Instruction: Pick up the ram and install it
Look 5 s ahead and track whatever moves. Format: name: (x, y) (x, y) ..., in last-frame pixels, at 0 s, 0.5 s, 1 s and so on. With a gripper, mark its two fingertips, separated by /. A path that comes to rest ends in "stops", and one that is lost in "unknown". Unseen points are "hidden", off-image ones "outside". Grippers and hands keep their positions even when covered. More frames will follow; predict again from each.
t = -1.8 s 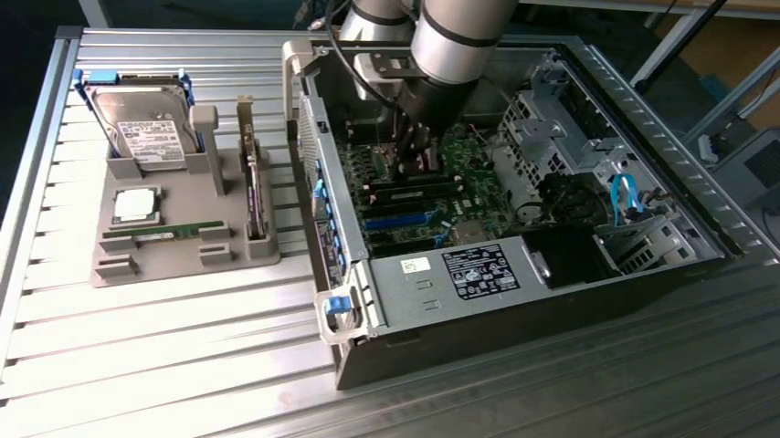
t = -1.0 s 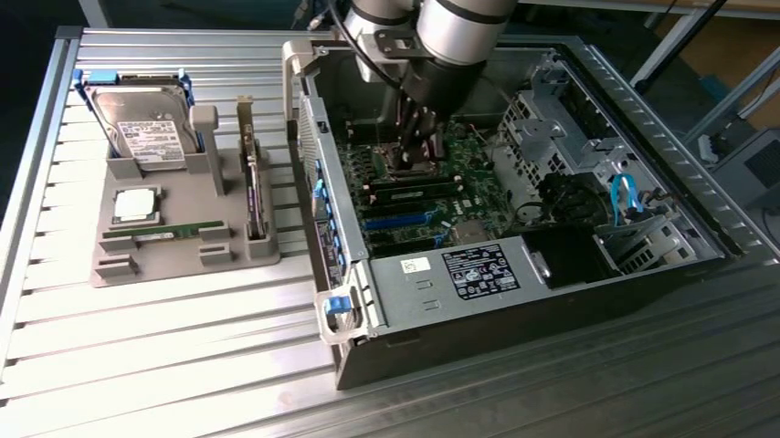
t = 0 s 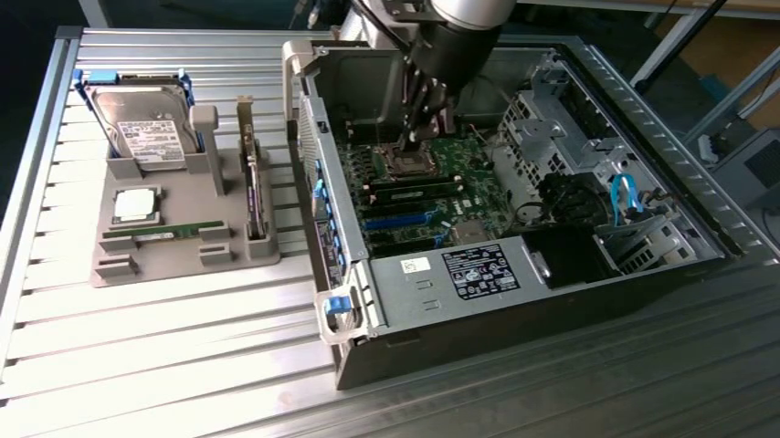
gripper: (389, 158)/(389, 158) (390, 151)/(390, 151) (393, 141)/(393, 141) (395, 140)/(395, 140) (408, 139)/(408, 139) (422, 138)/(422, 138) stops

